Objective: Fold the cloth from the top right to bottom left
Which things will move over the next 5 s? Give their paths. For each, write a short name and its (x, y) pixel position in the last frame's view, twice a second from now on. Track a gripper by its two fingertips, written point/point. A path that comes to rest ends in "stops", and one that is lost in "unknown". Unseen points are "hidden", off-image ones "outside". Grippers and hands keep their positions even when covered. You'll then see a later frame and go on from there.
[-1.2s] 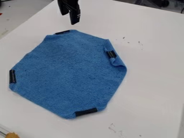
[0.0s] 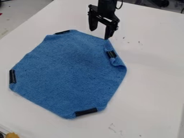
blue cloth with black taped corners: (68, 73) (68, 73) (68, 73) (68, 73) (68, 73) (68, 73) (67, 73) (66, 73) (64, 74) (62, 75) (60, 75)
black robot gripper: (92, 31)/(106, 39) (95, 37)/(109, 46) (99, 43)/(113, 52) (100, 45)/(114, 54) (100, 49)/(113, 57) (103, 51)/(113, 58) (107, 53)/(112, 57) (104, 56)/(107, 57) (88, 57)/(91, 59) (69, 60)/(72, 61) (57, 64)/(60, 65)

